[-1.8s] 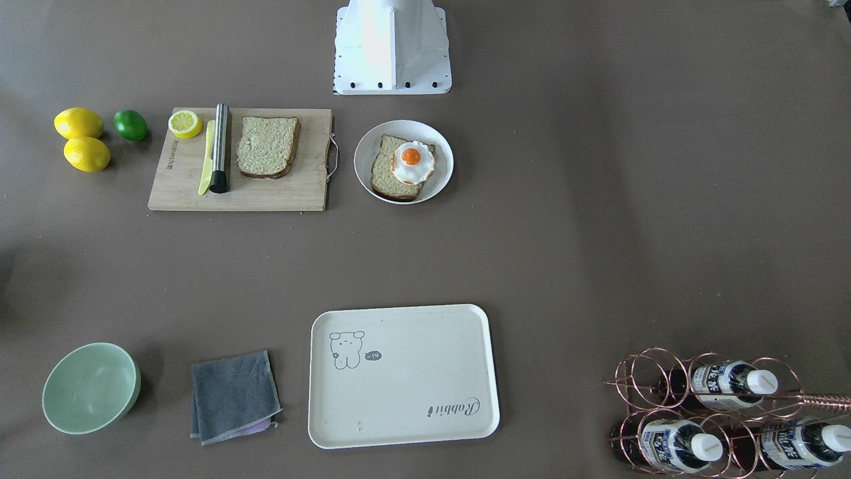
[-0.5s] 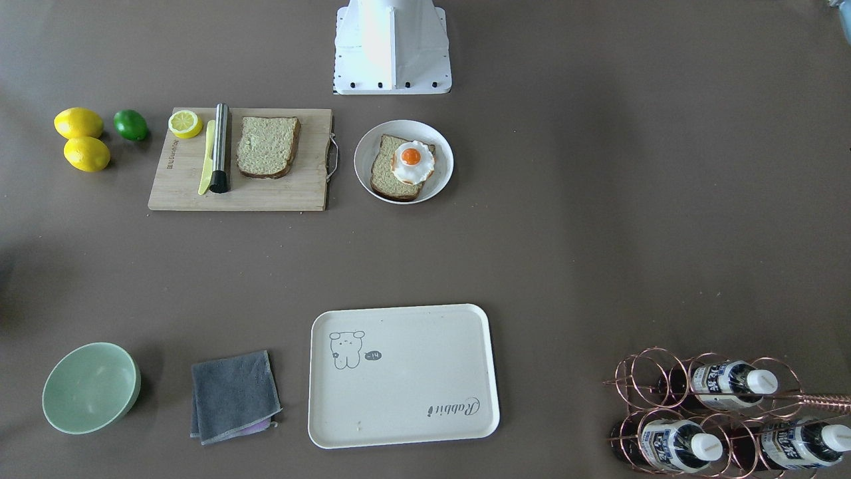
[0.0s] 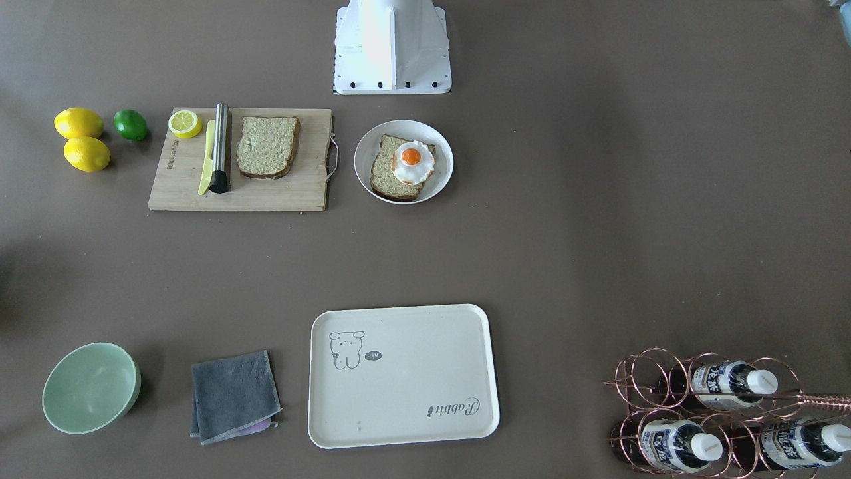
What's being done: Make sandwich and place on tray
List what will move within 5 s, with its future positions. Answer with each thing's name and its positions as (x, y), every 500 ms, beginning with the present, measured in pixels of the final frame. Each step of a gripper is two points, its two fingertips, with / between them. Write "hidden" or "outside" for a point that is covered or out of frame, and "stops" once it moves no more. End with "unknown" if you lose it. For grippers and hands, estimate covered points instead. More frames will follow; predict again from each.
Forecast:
robot's left gripper: outside outside outside outside/(847, 167) outside/(843, 165) outside outside outside outside outside/(831, 188) (793, 180)/(763, 164)

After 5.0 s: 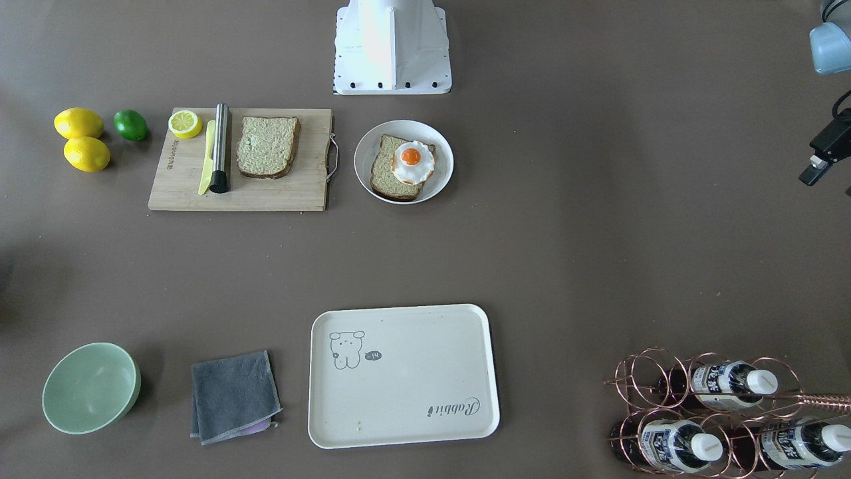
robot's left gripper: (797, 181)/(766, 165) (744, 164)/(717, 147) (701, 169)/(673, 154) (665, 172)/(638, 160) (633, 177)/(604, 166) stops
robot's right gripper: outside outside (77, 121)/(47, 150) (191, 134)/(160, 157) (254, 135)/(221, 152) (261, 130)/(232, 141) (261, 129)/(234, 139) (265, 130)/(237, 137) (266, 130)/(238, 136) (272, 135)/(242, 139) (270, 140)/(242, 142)

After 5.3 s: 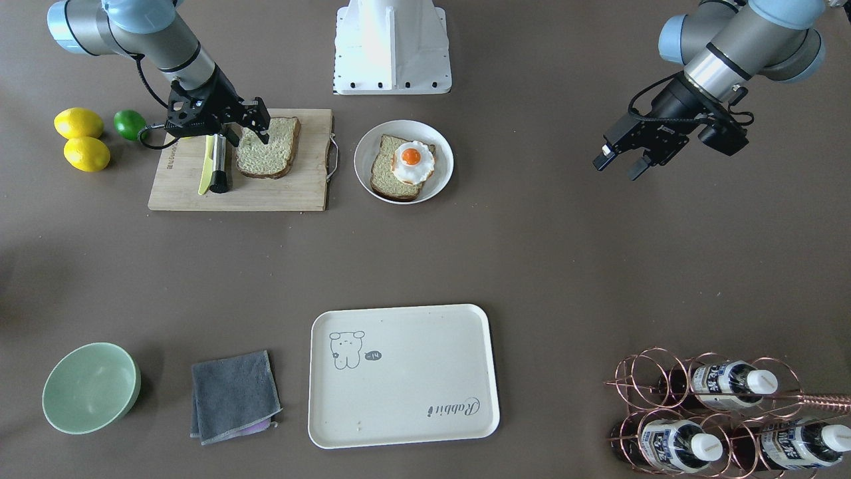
plain bread slice: (267, 146) (267, 146) (269, 146) (271, 146) (287, 132) (322, 136) (361, 147) (399, 157) (408, 162) stops
robot's left gripper: (627, 178)/(597, 168) (626, 178)/(597, 168) (626, 178)/(596, 168) (626, 178)/(596, 168) (626, 178)/(596, 168) (627, 179)/(597, 169) (628, 182)/(598, 173) (627, 183)/(598, 174) (623, 187)/(593, 179) (606, 188)/(576, 178) (564, 185)/(533, 173)
robot's right gripper: (266, 142)/(239, 145) (262, 144)/(235, 146) (258, 147)/(242, 149) (260, 144)/(256, 145) (281, 129)/(277, 130) (334, 133)/(331, 134) (383, 144)/(380, 145) (389, 163)/(386, 163) (388, 164)/(385, 164) (389, 161)/(357, 163) (338, 174)/(288, 175)

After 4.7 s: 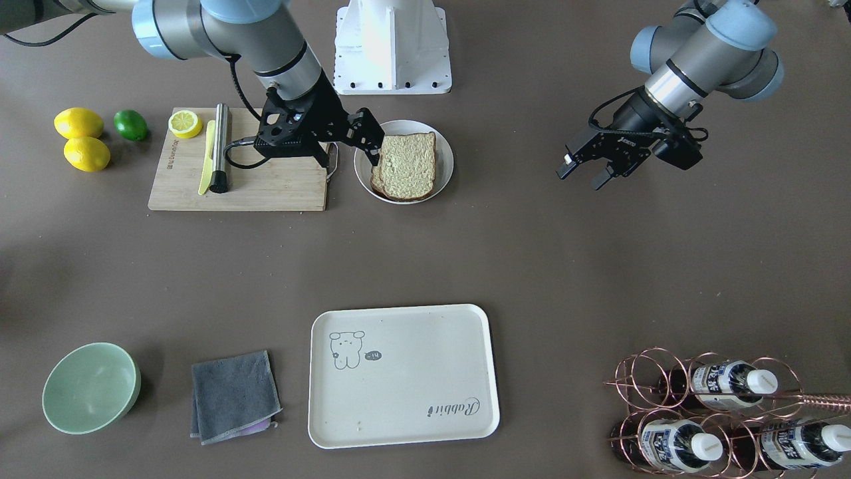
plain bread slice: (407, 165) (407, 165) (407, 165) (407, 165) (407, 165) (407, 165) (407, 165) (401, 186) (395, 208) (388, 229) (398, 315)
round white plate: (403, 162) (403, 162) (403, 162) (403, 162) (403, 162) (403, 162) (403, 162) (396, 182) (388, 203) (381, 224) (390, 308)
bread slice with fried egg: (402, 168) (402, 168) (402, 168) (402, 168) (402, 168) (402, 168) (402, 168) (395, 189) (389, 210) (382, 232) (391, 317)
robot's left gripper: (593, 187)/(562, 176) (545, 181)/(514, 169) (493, 169)/(470, 161) (465, 163)/(444, 156) (457, 165)/(437, 159) (456, 168)/(440, 164) (453, 169)/(442, 166) (445, 166)/(444, 166) (438, 163)/(437, 162) (437, 215)/(435, 215) (438, 303)/(436, 303)
robot's right gripper: (380, 161)/(334, 163) (309, 180)/(259, 183) (240, 191)/(188, 198) (219, 192)/(169, 201) stops

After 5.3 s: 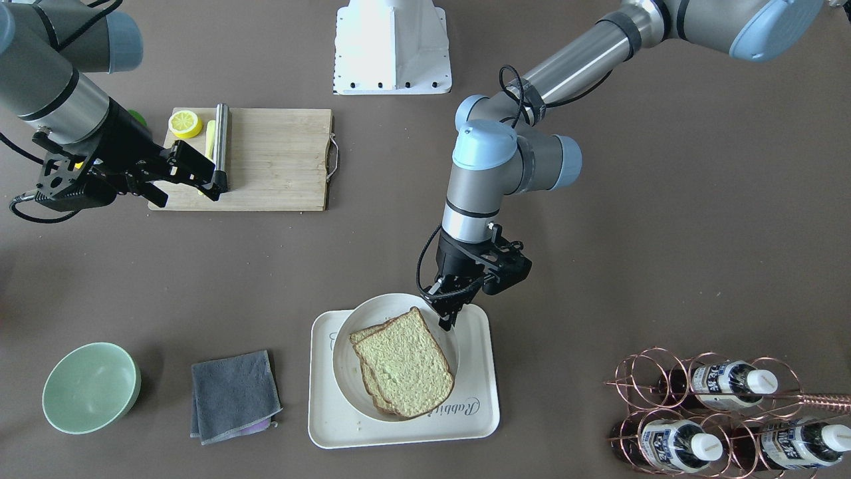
plain bread slice: (404, 363) (411, 372) stops
round white plate: (395, 357) (403, 366) stops
bread slice with fried egg: (396, 366) (403, 375) stops
robot's left gripper: (454, 333)/(453, 334) (458, 339)/(456, 340) (467, 334)/(450, 344) (490, 330)/(466, 342) (562, 269)/(525, 279) (696, 219)/(649, 224) outside/(819, 201) outside outside outside outside
robot's right gripper: (218, 197)/(168, 204) (217, 199)/(168, 205) (218, 199)/(169, 205) (220, 199)/(171, 206) (217, 198)/(167, 205) (153, 214)/(101, 219) outside outside outside outside outside

